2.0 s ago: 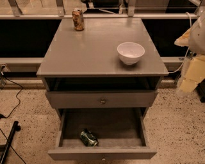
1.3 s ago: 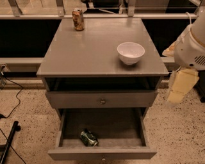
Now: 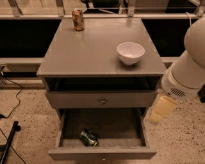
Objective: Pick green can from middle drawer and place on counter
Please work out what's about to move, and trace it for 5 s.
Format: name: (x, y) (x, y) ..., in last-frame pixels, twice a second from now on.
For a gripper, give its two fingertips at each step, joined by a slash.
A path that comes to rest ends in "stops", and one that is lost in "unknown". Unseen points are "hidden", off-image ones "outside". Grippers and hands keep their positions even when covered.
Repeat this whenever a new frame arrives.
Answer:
robot gripper: (152, 123)/(164, 76) (151, 124)/(163, 78) (144, 129)/(157, 87) (137, 133)/(150, 96) (132, 133)/(146, 99) (127, 135)/(141, 102) (110, 142)/(129, 112) (93, 138)/(112, 107) (87, 137)/(107, 106) (89, 138)/(107, 109) (91, 142)/(106, 116)

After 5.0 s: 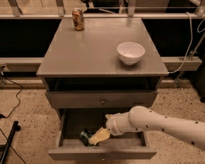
green can: (89, 138) (89, 138) (89, 138) (89, 138) (89, 138) (90, 137) (90, 137) (91, 137) (92, 135) (92, 131) (91, 125)
robot gripper: (91, 142)/(106, 116) (89, 143)/(102, 117) (85, 143)/(97, 117) (82, 142)/(94, 118) (81, 142)/(93, 120) (81, 143)/(92, 122) (81, 143)/(92, 125) (83, 144)/(94, 127) (85, 141)/(94, 127) (86, 136)/(93, 124) (84, 131)/(92, 118)

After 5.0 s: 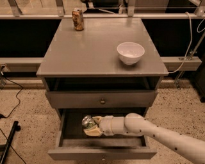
green can: (91, 125) (90, 122) (89, 111) (90, 98) (92, 85) (94, 71) (93, 59) (89, 56) (84, 53) (85, 57) (84, 59)
robot gripper: (84, 131)/(92, 118) (83, 129)/(91, 114) (83, 119)/(90, 103) (83, 107)/(89, 89) (86, 94)/(91, 74) (88, 81)/(93, 61) (87, 69)/(91, 50) (84, 66)/(88, 49) (80, 64)/(84, 48) (80, 69)/(86, 45) (82, 71)/(87, 44)

